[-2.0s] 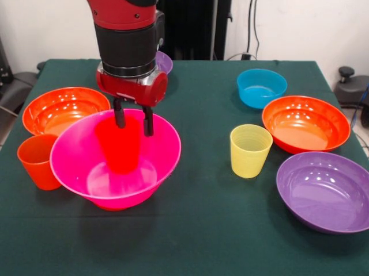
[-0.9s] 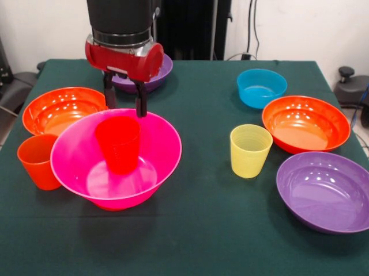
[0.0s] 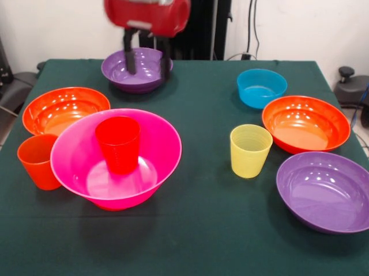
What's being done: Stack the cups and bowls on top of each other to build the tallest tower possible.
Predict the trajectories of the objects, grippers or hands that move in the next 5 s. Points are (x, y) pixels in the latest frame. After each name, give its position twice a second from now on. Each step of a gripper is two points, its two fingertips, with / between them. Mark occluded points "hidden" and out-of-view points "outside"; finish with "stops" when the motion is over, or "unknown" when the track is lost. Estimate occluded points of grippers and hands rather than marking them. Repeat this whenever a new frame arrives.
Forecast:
gripper: (161, 83)/(136, 77) (229, 79)/(202, 76) (285, 111)/(257, 107) (266, 140)/(241, 134) (233, 152)/(209, 144) (231, 158)/(208, 149) (234, 154)/(211, 145) (233, 141)/(212, 132) (234, 127)/(215, 118) (238, 132)/(219, 124) (250, 138)/(230, 131)

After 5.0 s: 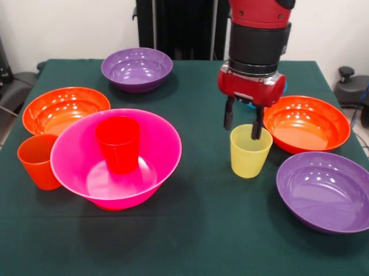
yellow cup: (250, 151) (250, 150) (248, 149) (243, 145) (231, 139) (246, 141) (263, 148) (263, 151) (245, 156) (232, 165) (232, 173)
gripper: (250, 139)/(230, 131) (261, 142)/(240, 135) (247, 142)/(228, 134) (228, 135)/(212, 126) (220, 133)/(204, 126) (242, 137)/(225, 131) (274, 138)/(256, 133) (271, 137)/(252, 132) (239, 140)/(220, 133) (222, 142)/(201, 134) (223, 155)/(201, 147)

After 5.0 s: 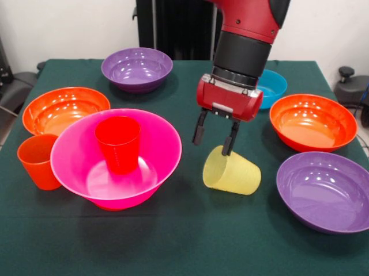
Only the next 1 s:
yellow cup: (231, 171) (241, 187) (253, 172)
gripper: (221, 152)/(200, 143) (236, 171)/(214, 164) (261, 173)/(238, 167)

